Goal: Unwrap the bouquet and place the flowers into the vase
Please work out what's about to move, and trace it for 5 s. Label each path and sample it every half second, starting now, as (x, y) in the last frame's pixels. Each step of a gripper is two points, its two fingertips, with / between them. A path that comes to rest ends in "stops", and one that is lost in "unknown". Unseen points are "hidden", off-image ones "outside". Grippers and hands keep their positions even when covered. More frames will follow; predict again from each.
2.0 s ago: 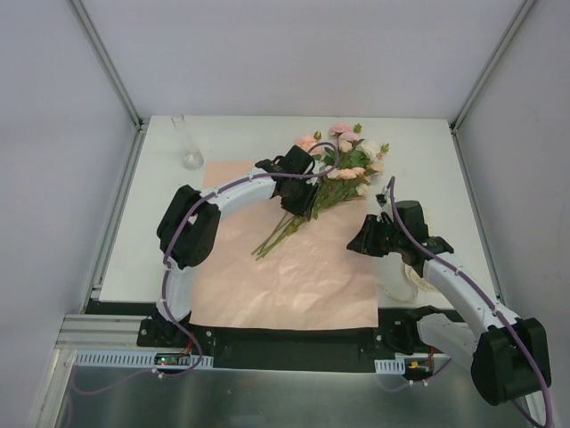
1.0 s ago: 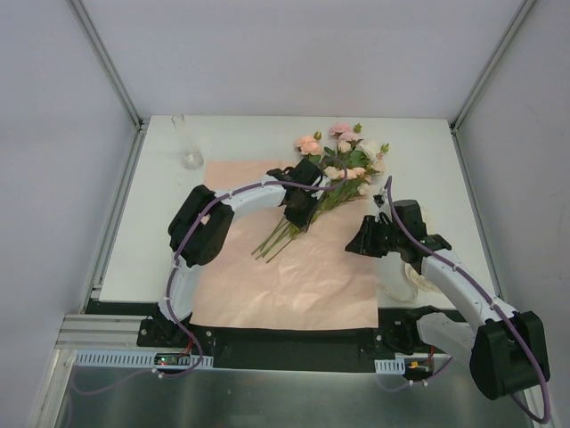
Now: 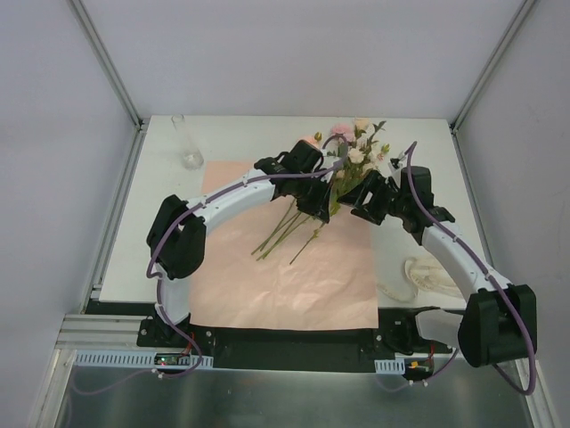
cream rose spray: (345, 181) (344, 188) (344, 188) (338, 185) (324, 182) (315, 183) (311, 191) (256, 130) (192, 67) (138, 18) (140, 22)
robot's left gripper: (330, 221)/(330, 221) (330, 229)/(330, 229) (329, 229)/(330, 229) (330, 228)/(330, 228) (303, 220)/(319, 225) (305, 191)/(316, 194) (318, 191)/(319, 191) (278, 146)/(279, 146) (159, 11)/(160, 11) (135, 11)/(136, 11) (140, 18)/(141, 17)
robot's right gripper: (339, 199)/(352, 210) (327, 204)/(334, 209) (331, 207)/(343, 215) (325, 212)/(334, 218) (328, 222)/(328, 222) (311, 234)/(311, 234) (305, 242)/(305, 242) (323, 229)/(348, 219) (338, 225)/(365, 219) stops

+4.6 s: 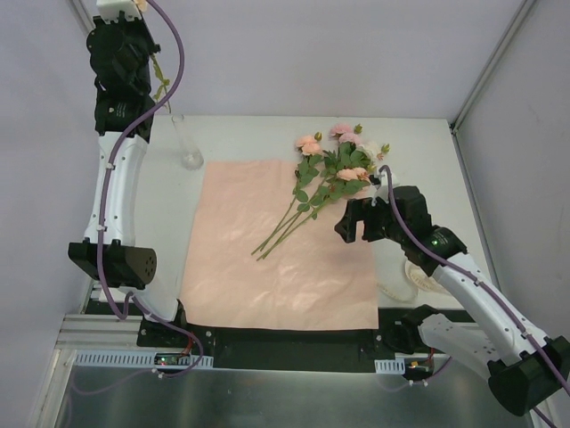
cream rose spray: (137, 18) (141, 24) (145, 31) (148, 48) (152, 62) (158, 79) (148, 84) (148, 80) (151, 73) stops
robot's left gripper: (135, 12)/(136, 12) (141, 21)/(142, 21) (143, 30)/(144, 29) (149, 53)/(150, 53) (151, 64)/(152, 63) (153, 83)/(167, 80) (136, 98)/(171, 88) (187, 139)/(211, 137) (270, 196)/(285, 201) (268, 209)/(283, 214) (262, 207)/(278, 215)
robot's right gripper: (337, 227)/(364, 221) (336, 228)/(363, 222) (335, 229)/(362, 223) (333, 229)/(360, 224) (333, 229)/(359, 224) (332, 229)/(359, 225) (331, 230)/(357, 226) (332, 224)/(358, 227) (331, 212)/(343, 222) (305, 214)/(311, 220) (312, 215)/(312, 215)

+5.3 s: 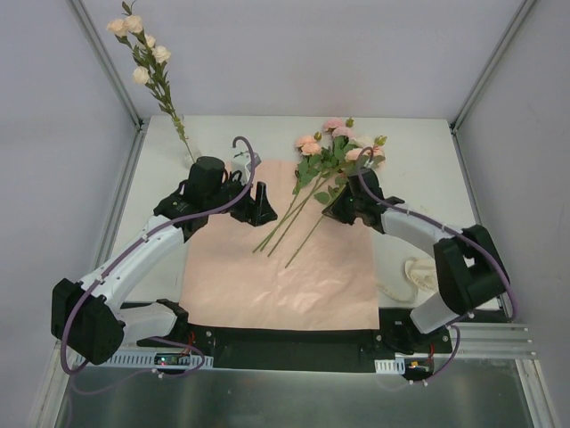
large peach rose stem: (343, 188) (365, 158) (340, 148) (336, 150) (335, 152) (333, 153) (334, 153) (333, 153) (317, 141) (292, 124) (147, 46)
robot's left gripper: (262, 207)/(277, 215) (268, 197)/(285, 205) (306, 176)/(314, 182) (333, 172)/(337, 175) (339, 180)/(347, 185) (329, 172)/(341, 177) (326, 172)/(338, 177) (319, 171)/(331, 175) (327, 174)/(333, 176) (292, 142)/(293, 143) (151, 49)/(152, 49)
robot's right gripper: (325, 212)/(325, 212) (345, 198)/(345, 198) (327, 197)/(327, 197) (323, 200)/(323, 200) (326, 201)/(326, 201) (327, 204)/(327, 204) (327, 204)/(327, 204) (327, 204)/(327, 204) (324, 206)/(324, 206) (333, 207)/(349, 201) (337, 206)/(355, 201)

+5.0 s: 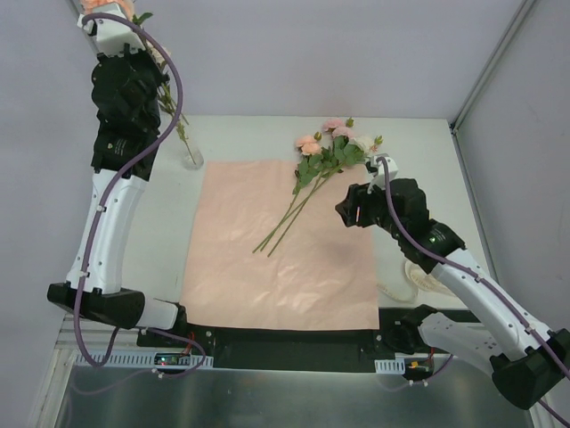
large peach rose stem: (135, 40) (123, 20) (129, 22) (138, 31) (145, 42) (152, 54) (159, 65) (164, 75) stops
robot's left gripper: (144, 45)/(145, 44) (122, 25)/(123, 24) (132, 32)/(132, 32) (138, 37)/(139, 36) (146, 45)/(147, 44) (154, 57)/(155, 57) (163, 75)/(164, 75) (166, 87)/(171, 86) (159, 108)/(188, 101) (179, 130)/(207, 125) (252, 201)/(269, 204)
robot's right gripper: (338, 206)/(355, 201) (341, 205)/(358, 201) (339, 206)/(356, 203) (338, 207)/(355, 204) (339, 205)/(355, 202) (339, 205)/(355, 202) (338, 206)/(354, 203) (338, 206)/(354, 203) (328, 210)/(346, 208) (308, 209)/(322, 215) (307, 196)/(312, 200)

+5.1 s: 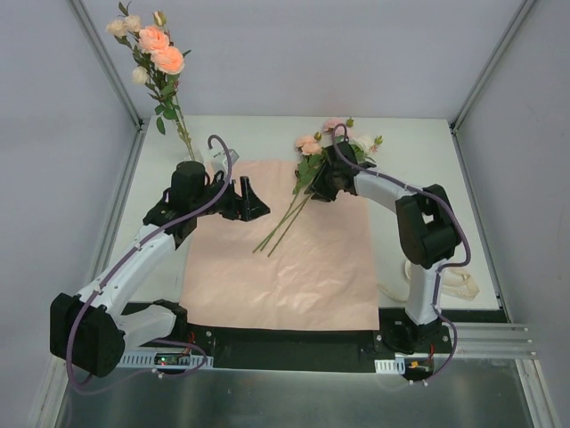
white rose stem: (328, 179) (328, 179) (327, 178) (326, 175) (324, 166) (301, 131) (295, 139) (239, 93) (149, 20) (134, 14) (135, 16)
pink wrapping paper: (282, 245) (283, 246) (287, 248) (292, 251) stops
robot's left gripper: (254, 204)/(269, 208) (254, 207)/(269, 211) (253, 208)/(269, 212) (254, 209)/(269, 214) (263, 197)/(276, 201) (294, 186)/(301, 187) (306, 170)/(309, 171) (276, 137)/(277, 138) (159, 17)/(160, 17) (140, 19)/(141, 19) (135, 17)/(136, 17)
robot's right gripper: (307, 192)/(313, 196) (313, 190)/(316, 192) (315, 191)/(315, 191) (319, 183)/(319, 183) (322, 172)/(322, 172) (304, 178)/(304, 178) (300, 192)/(300, 192) (305, 199)/(323, 188) (316, 203)/(336, 193) stops

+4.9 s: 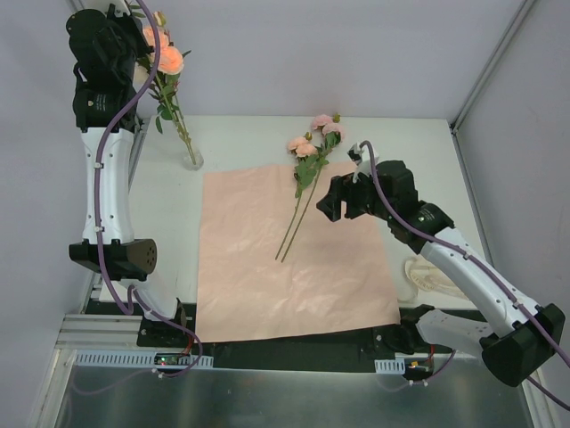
cream rose spray: (151, 73) (151, 73) (151, 73) (150, 74) (150, 75) (142, 86) (135, 94) stops
large peach rose stem: (167, 78) (168, 78) (167, 78) (168, 78) (168, 78) (167, 82) (161, 85) (153, 89) stops
white rose stem: (135, 16) (135, 16) (144, 28) (148, 39) (152, 50) (156, 61) (156, 71) (160, 74) (167, 72) stops
robot's left gripper: (136, 18)/(137, 18) (137, 9)/(138, 9) (149, 28)/(149, 28) (148, 36)/(149, 36) (155, 54)/(156, 54) (164, 75)/(165, 75) (161, 91)/(173, 88) (158, 106)/(187, 100) (229, 163)/(246, 168) (246, 182)/(259, 189) (244, 184)/(257, 191)
robot's right gripper: (318, 204)/(339, 196) (316, 205)/(337, 198) (315, 205)/(335, 199) (314, 206)/(335, 200) (314, 207)/(334, 202) (314, 208)/(334, 202) (313, 209)/(333, 204) (311, 208)/(327, 211) (307, 207)/(317, 211) (303, 205)/(307, 207) (308, 203)/(308, 203)

